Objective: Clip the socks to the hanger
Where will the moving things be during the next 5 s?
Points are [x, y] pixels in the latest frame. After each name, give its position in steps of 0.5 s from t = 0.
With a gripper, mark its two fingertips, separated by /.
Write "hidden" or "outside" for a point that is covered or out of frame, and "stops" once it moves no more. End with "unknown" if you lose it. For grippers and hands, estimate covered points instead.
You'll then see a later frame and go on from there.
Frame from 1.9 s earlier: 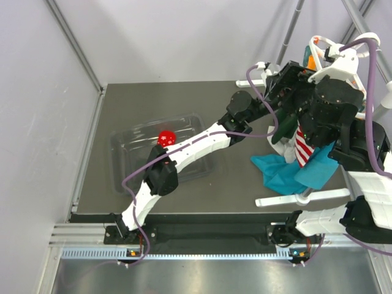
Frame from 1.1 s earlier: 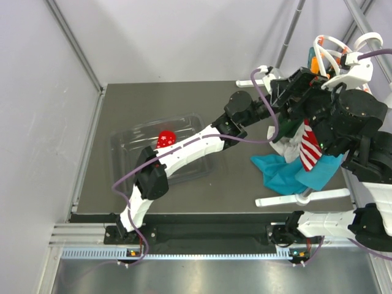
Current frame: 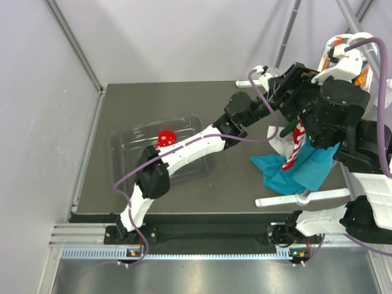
red and white striped sock: [296, 136] [285, 130] [299, 133] [303, 129] [303, 127] [304, 126] [303, 125] [301, 125] [304, 127] [308, 127] [309, 130]
white round clip hanger: [345, 72] [337, 73] [340, 75] [342, 75] [342, 75] [342, 76] [342, 75] [341, 77] [341, 76] [343, 73] [343, 70]
robot's left gripper: [309, 88]/[312, 91] [298, 85]/[302, 89] [297, 95]/[309, 109] [289, 123]/[298, 138] [314, 130]/[326, 155] [318, 115]/[330, 135] [319, 108]/[330, 123] [323, 113]/[328, 121] [324, 110]/[328, 116] [324, 113]/[328, 118] [323, 113]/[326, 119]
robot's right gripper: [275, 78]/[299, 85] [270, 79]/[293, 86] [281, 89]/[305, 93] [283, 90]/[307, 90] [302, 91]/[324, 90] [345, 107]/[364, 102] [331, 117]/[350, 113] [323, 118]/[340, 117] [320, 112]/[334, 115] [327, 108]/[341, 114] [326, 106]/[338, 112]

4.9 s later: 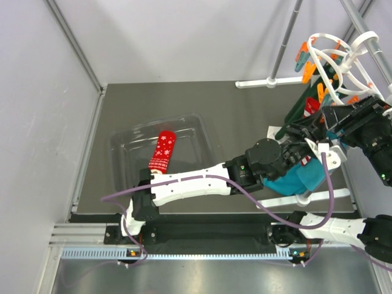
red and white striped sock: [309, 130] [307, 128] [306, 126] [296, 124] [299, 123] [305, 123] [309, 126] [308, 133] [304, 131] [300, 126] [300, 127]
robot's left gripper: [323, 114]/[327, 119] [319, 113]/[323, 120] [249, 104]/[267, 125] [257, 101]/[273, 124] [297, 107]/[309, 127] [314, 97]/[322, 114] [315, 101]/[320, 112] [311, 110]/[317, 125] [304, 114]/[316, 137] [311, 121]/[318, 135] [309, 111]/[314, 123]
robot's right gripper: [325, 106]/[338, 112] [331, 110]/[331, 110] [328, 111]/[328, 111] [326, 116]/[326, 116] [338, 115]/[339, 115] [341, 114]/[342, 115] stops

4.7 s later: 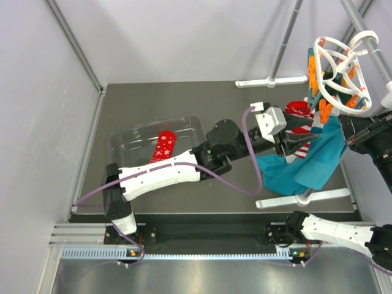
red and white striped sock: [300, 127] [301, 126] [302, 126] [303, 127] [308, 130] stops
robot's left gripper: [313, 121]/[318, 133] [312, 119]/[317, 131] [322, 107]/[326, 121] [326, 108]/[328, 115] [331, 117]/[335, 124] [325, 114]/[330, 121] [324, 112]/[329, 119] [323, 109]/[328, 116] [322, 109]/[327, 116] [298, 103]/[319, 128] [165, 97]/[184, 99]
robot's right gripper: [342, 114]/[343, 115] [341, 114]/[342, 115] [341, 114]/[341, 115] [334, 113]/[336, 114] [325, 108]/[335, 112] [327, 110]/[337, 114] [329, 110]/[343, 116] [324, 104]/[337, 111] [327, 104]/[329, 105] [329, 105]/[331, 107] [328, 111]/[331, 112]

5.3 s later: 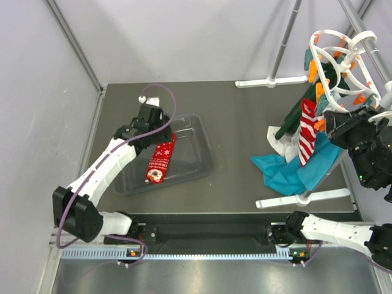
red and white striped sock: [307, 130] [306, 131] [305, 132] [304, 132] [304, 132] [303, 133] [300, 132] [298, 132] stops
red sock with bear and snowflakes: [161, 157] [161, 157] [161, 157] [160, 157] [156, 155] [185, 136] [243, 141] [266, 148] [279, 148] [287, 151] [293, 153]
white round clip hanger: [342, 72] [341, 72] [341, 72] [341, 72] [340, 72] [339, 72] [336, 71] [334, 71] stops
robot's left gripper: [153, 139]/[169, 137] [145, 159]/[159, 148] [151, 168]/[157, 154] [154, 174]/[158, 163] [148, 163]/[148, 163] [189, 137]/[189, 137] [235, 139]/[235, 139] [267, 151]/[267, 151] [279, 151]/[279, 151] [286, 157]/[286, 157] [292, 158]/[292, 158]
robot's right gripper: [329, 112]/[331, 112] [324, 113]/[326, 114] [324, 114]/[326, 115] [323, 114]/[325, 115] [323, 115]/[325, 116] [321, 115]/[323, 116] [318, 115]/[320, 115] [314, 113]/[316, 114] stops

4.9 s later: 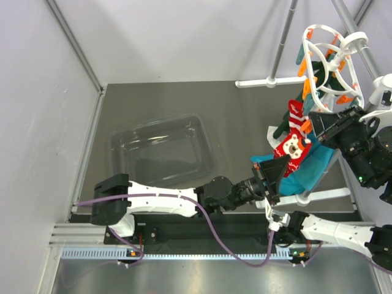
red and white striped sock: [296, 131] [295, 130] [296, 130] [296, 130] [296, 130] [296, 130] [296, 130] [297, 131] [299, 127] [302, 124] [299, 126]
red sock with bear and snowflakes: [292, 153] [297, 153] [297, 151] [293, 151] [292, 150] [292, 149] [296, 143] [297, 142] [299, 145] [303, 148] [303, 147]
white round clip hanger: [331, 70] [331, 69] [331, 69] [331, 69] [331, 69] [331, 69] [331, 69] [334, 71] [339, 74] [342, 76] [342, 78]
robot's left gripper: [290, 158]/[290, 158] [296, 158]/[296, 158] [295, 154]/[295, 154] [292, 156]/[292, 156] [290, 155]/[290, 155] [290, 155]/[290, 155] [294, 147]/[294, 147] [296, 145]/[296, 145] [297, 140]/[300, 152] [273, 125]/[285, 151] [220, 124]/[242, 149]
robot's right gripper: [311, 113]/[314, 114] [310, 113]/[312, 113] [310, 113]/[312, 114] [310, 113]/[312, 114] [310, 113]/[312, 114] [310, 113]/[312, 114] [310, 113]/[312, 114] [307, 113]/[313, 116] [302, 116]/[317, 121] [298, 123]/[324, 124] [289, 151]/[313, 139]

